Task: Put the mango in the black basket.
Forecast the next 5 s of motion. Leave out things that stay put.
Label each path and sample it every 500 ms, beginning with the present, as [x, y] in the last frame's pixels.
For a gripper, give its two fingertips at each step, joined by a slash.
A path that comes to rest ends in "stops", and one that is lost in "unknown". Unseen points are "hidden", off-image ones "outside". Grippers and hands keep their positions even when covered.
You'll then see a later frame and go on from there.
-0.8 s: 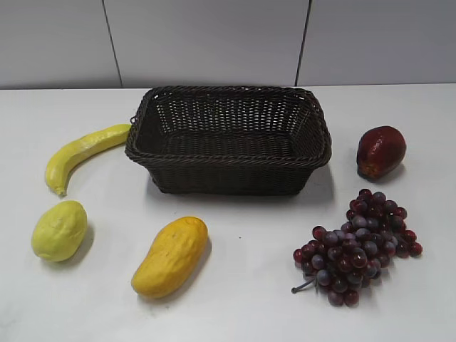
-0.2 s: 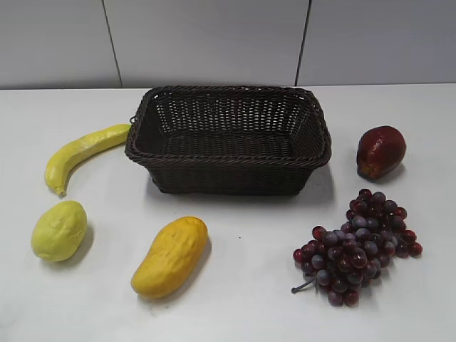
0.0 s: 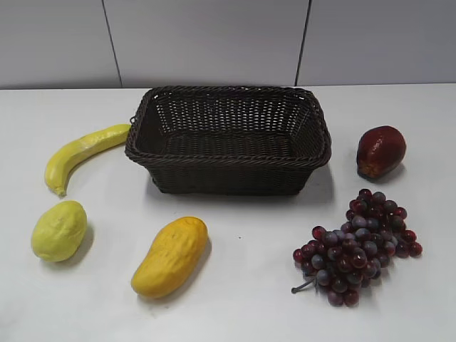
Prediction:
orange-yellow mango: [170, 257] [170, 257] [170, 257] [170, 257] [168, 258] [165, 253] [175, 199] [224, 61] [222, 94] [221, 126] [219, 145]
robot's left gripper: outside outside [11, 133]/[55, 138] [140, 200]/[176, 226] [158, 227]/[193, 256] [162, 244]/[193, 268] [181, 177]/[216, 198] [220, 42]/[255, 60] [214, 130]/[243, 148] [186, 48]/[221, 65] [38, 11]/[79, 25]

